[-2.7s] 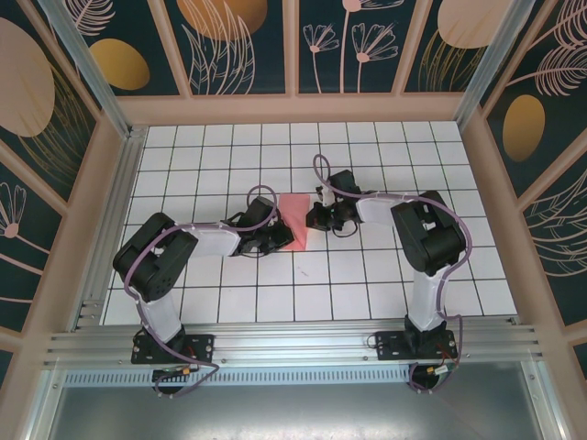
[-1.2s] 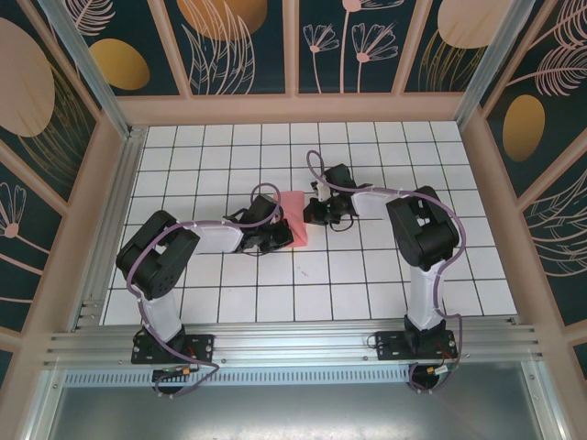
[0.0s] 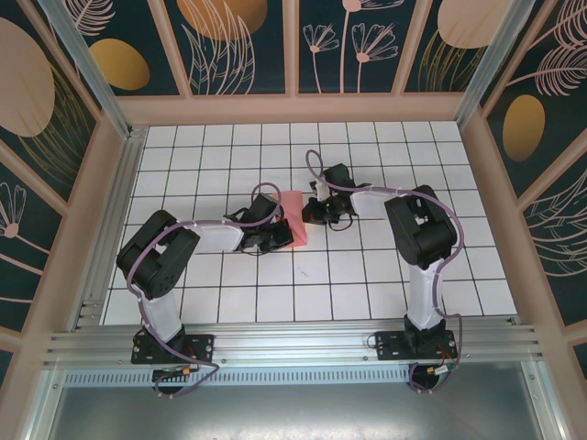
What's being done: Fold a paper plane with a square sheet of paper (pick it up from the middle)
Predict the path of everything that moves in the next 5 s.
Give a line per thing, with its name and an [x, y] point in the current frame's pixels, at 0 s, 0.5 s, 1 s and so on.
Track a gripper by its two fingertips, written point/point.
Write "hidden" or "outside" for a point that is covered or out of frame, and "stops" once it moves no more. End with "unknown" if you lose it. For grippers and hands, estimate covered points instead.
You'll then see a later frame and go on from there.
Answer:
robot's left gripper: [291, 240]/[291, 240] [290, 237]/[291, 237] [295, 214]/[296, 213] [292, 218]/[292, 218] [290, 222]/[290, 221] stops
robot's right gripper: [303, 220]/[303, 220] [303, 219]/[303, 219] [302, 219]/[302, 219] [302, 219]/[302, 219] [302, 219]/[302, 219] [302, 219]/[302, 219] [301, 218]/[302, 219] [306, 212]/[310, 213] [296, 233]/[297, 234] [297, 238]/[298, 238] [297, 240]/[298, 240]

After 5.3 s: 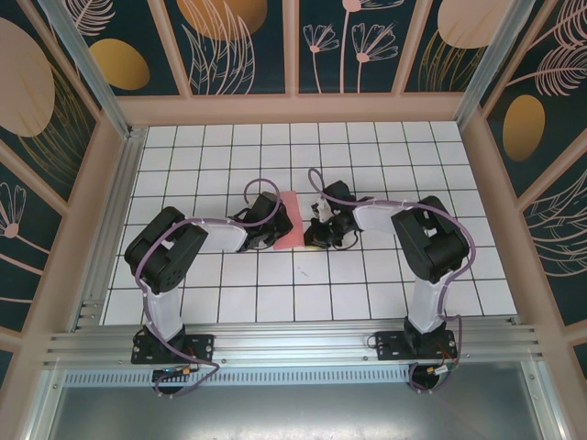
robot's left gripper: [287, 225]/[287, 225] [287, 225]/[287, 225] [287, 225]/[288, 225] [295, 227]/[296, 227] [295, 228]/[296, 228] [291, 233]/[291, 233] [277, 227]/[277, 227] [288, 216]/[288, 216] [286, 224]/[287, 224] [271, 221]/[272, 220] [248, 217]/[250, 215]
robot's right gripper: [305, 245]/[306, 245] [301, 232]/[302, 232] [301, 240]/[301, 240] stops

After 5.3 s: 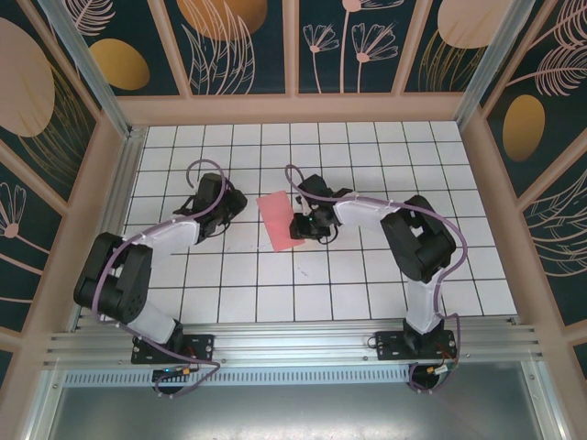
pink paper sheet: [281, 221] [281, 221] [281, 221] [280, 221] [280, 221] [280, 220] [280, 216] [281, 218] [280, 218] [279, 217] [264, 207]
robot's left gripper: [235, 204]/[241, 200] [201, 217]/[216, 202] [200, 229]/[217, 212] [208, 228]/[228, 210] [215, 227]/[233, 210] [248, 229]/[262, 215] [271, 223]/[278, 215] [273, 224]/[281, 216] [279, 216]/[284, 212] [279, 216]/[280, 216] [271, 209]/[271, 209]
robot's right gripper: [295, 236]/[301, 236] [281, 220]/[296, 210] [281, 219]/[297, 208] [290, 215]/[300, 213] [288, 221]/[294, 220] [292, 213]/[292, 213] [291, 208]/[291, 208] [291, 211]/[291, 211] [292, 212]/[292, 212] [294, 217]/[295, 218] [304, 195]/[315, 205]

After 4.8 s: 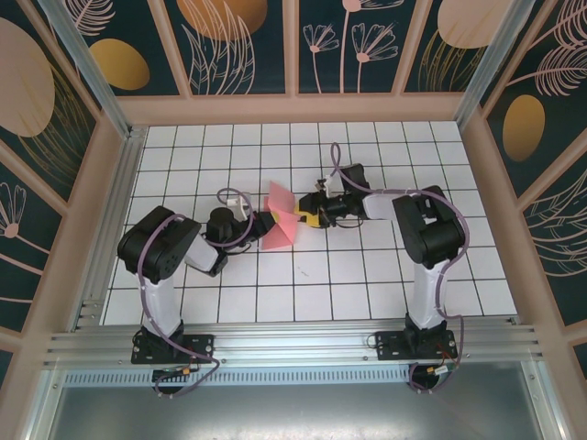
pink paper sheet: [279, 217] [242, 192] [231, 201] [267, 208] [290, 211] [297, 215] [297, 215] [296, 215] [299, 218] [304, 225] [304, 225]
robot's left gripper: [277, 217]/[277, 217] [246, 189]/[246, 189] [244, 197]/[244, 197] [285, 214]/[285, 214] [307, 213]/[318, 218] [275, 199]/[296, 197] [259, 211]/[281, 203] [257, 212]/[279, 203] [260, 211]/[282, 202] [290, 220]/[298, 216] [293, 220]/[299, 218]
robot's right gripper: [295, 212]/[301, 220] [318, 185]/[333, 194] [337, 191]/[353, 201] [352, 188]/[368, 202] [355, 188]/[371, 202] [320, 210]/[336, 220] [302, 230]/[311, 237] [301, 236]/[308, 241] [305, 241]/[305, 241] [321, 258]/[321, 258] [319, 250]/[319, 250]

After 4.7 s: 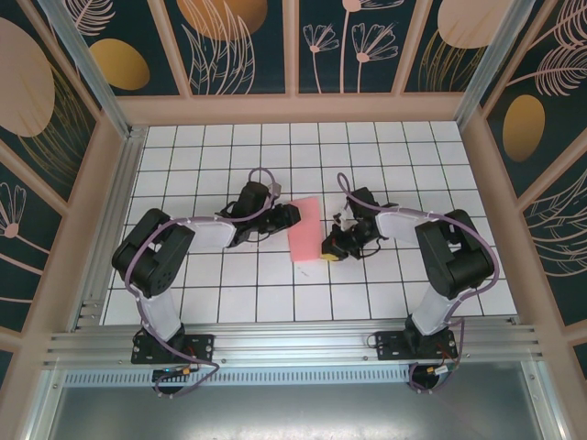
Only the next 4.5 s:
pink paper sheet: [305, 229] [304, 222] [300, 219] stops
robot's left gripper: [293, 220]/[300, 216] [292, 223]/[297, 221] [291, 224]/[295, 223] [293, 217]/[296, 216] [289, 204]/[292, 203] [287, 208]/[289, 208] stops
robot's right gripper: [321, 256]/[321, 256] [317, 246]/[317, 246] [307, 233]/[307, 233] [303, 231]/[303, 231] [305, 233]/[305, 233] [297, 223]/[297, 223] [293, 225]/[293, 225] stops

